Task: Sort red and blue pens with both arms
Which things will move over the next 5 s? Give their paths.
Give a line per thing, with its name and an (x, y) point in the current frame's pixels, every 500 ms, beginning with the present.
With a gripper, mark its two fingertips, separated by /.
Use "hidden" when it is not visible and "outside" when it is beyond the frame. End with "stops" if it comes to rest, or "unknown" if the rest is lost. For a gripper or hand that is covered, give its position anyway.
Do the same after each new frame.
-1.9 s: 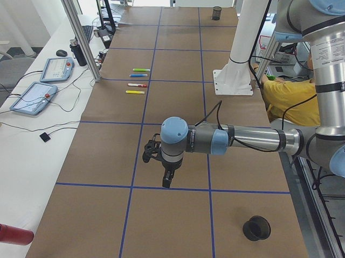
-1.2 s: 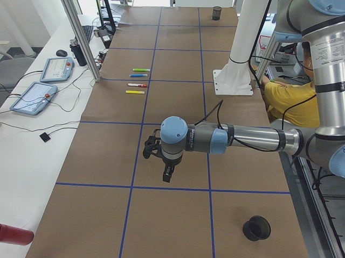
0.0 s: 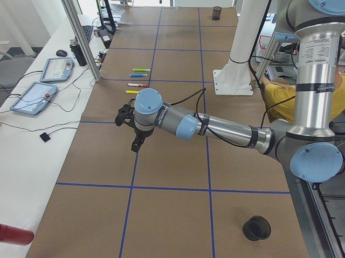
robot's left gripper: (137, 149)/(146, 133) (134, 130)/(142, 115) (140, 113)/(148, 99) (144, 98)/(149, 86) (140, 95)/(145, 84) (137, 90)/(141, 80) (137, 85)/(140, 77) (140, 89)/(142, 82) (143, 88)/(146, 82) (144, 88)/(146, 84) (145, 88)/(146, 85)
robot's right gripper: (163, 11)/(160, 7) (157, 15)/(155, 11) (157, 19)/(155, 15) (158, 29)/(157, 25) (159, 32)/(157, 27) stops

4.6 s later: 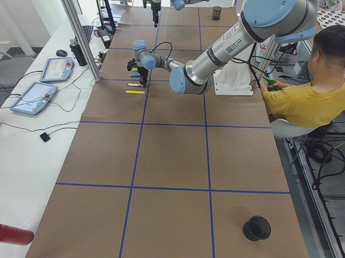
white pen with red cap: (137, 85) (137, 85) (137, 85) (139, 81) (141, 74) (143, 66) (148, 70) (147, 89) (150, 114) (170, 156) (195, 181)
robot's left gripper: (145, 88)/(146, 84) (145, 88)/(146, 85) (145, 88)/(146, 86) (145, 83)/(146, 81) (147, 76)/(148, 74) (154, 71)/(154, 69) (159, 75)/(160, 73) (156, 98)/(157, 96) (164, 126)/(165, 124) (183, 162)/(184, 159) (217, 200)/(217, 195)

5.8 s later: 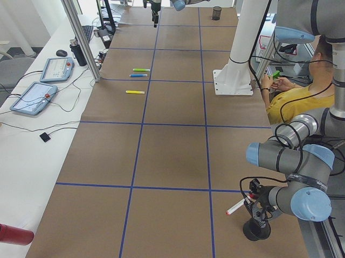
white pen with red cap: (240, 204) (248, 208) (256, 213) (259, 216) (261, 218) (257, 220) (253, 222) (255, 225) stops
robot's left gripper: (255, 194)/(252, 191) (265, 187)/(262, 185) (267, 195)/(263, 194) (268, 200)/(265, 199) (271, 200)/(268, 199) (271, 202)/(267, 200) (277, 208)/(262, 202) (278, 215)/(258, 206) (276, 219)/(255, 203) (251, 225)/(234, 201) (202, 212)/(197, 187)

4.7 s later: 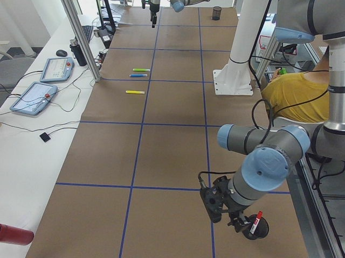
robot's left gripper: (230, 223)/(217, 197) (187, 201)/(185, 177) (168, 183)/(171, 163) (159, 183)/(164, 163) (157, 181)/(163, 162) stops
robot's right gripper: (156, 34)/(155, 28) (157, 35)/(155, 29) (157, 35)/(156, 30) (157, 38)/(156, 32) (154, 48)/(155, 43) (147, 61)/(149, 54) (143, 74)/(145, 67) (145, 81)/(146, 74) (147, 82)/(147, 78) stops

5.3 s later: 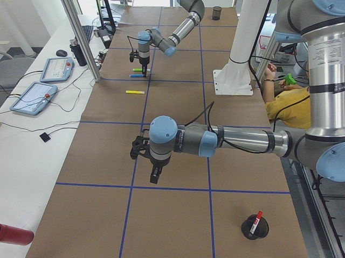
blue pen: (139, 75) (137, 65) (135, 54) (134, 43) (142, 27) (149, 16) hidden hidden hidden hidden hidden
robot's left gripper: (155, 180)/(161, 161) (155, 180)/(161, 161) (157, 183)/(162, 164) (160, 191)/(165, 172) (162, 194)/(166, 174) (162, 190)/(166, 171) (162, 190)/(166, 170) (162, 190)/(166, 170) (162, 190)/(166, 170) (161, 188)/(166, 168) (161, 187)/(166, 167)
robot's right gripper: (148, 81)/(149, 80) (146, 78)/(146, 77) (142, 65)/(142, 64) (144, 51)/(144, 50) (151, 35)/(152, 34) (160, 22)/(160, 22) (166, 16)/(166, 15) (177, 10)/(176, 9) (189, 5)/(188, 4) (200, 6)/(200, 5) (207, 7)/(208, 7)

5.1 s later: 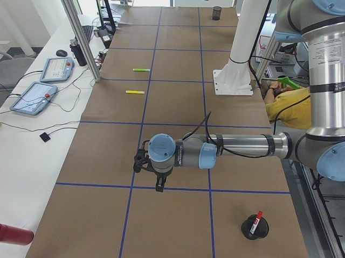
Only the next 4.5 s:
blue pen: hidden hidden (215, 2) (215, 3) (217, 4) (218, 6) (218, 8) (218, 9) stops
robot's right gripper: (208, 7)/(209, 7) (213, 6)/(214, 6) (216, 6)/(217, 7) (221, 7)/(222, 7) (223, 8)/(225, 8) (223, 11)/(225, 11) (224, 13)/(225, 13) (223, 13)/(225, 13) (221, 12)/(226, 13) (218, 7)/(224, 8)

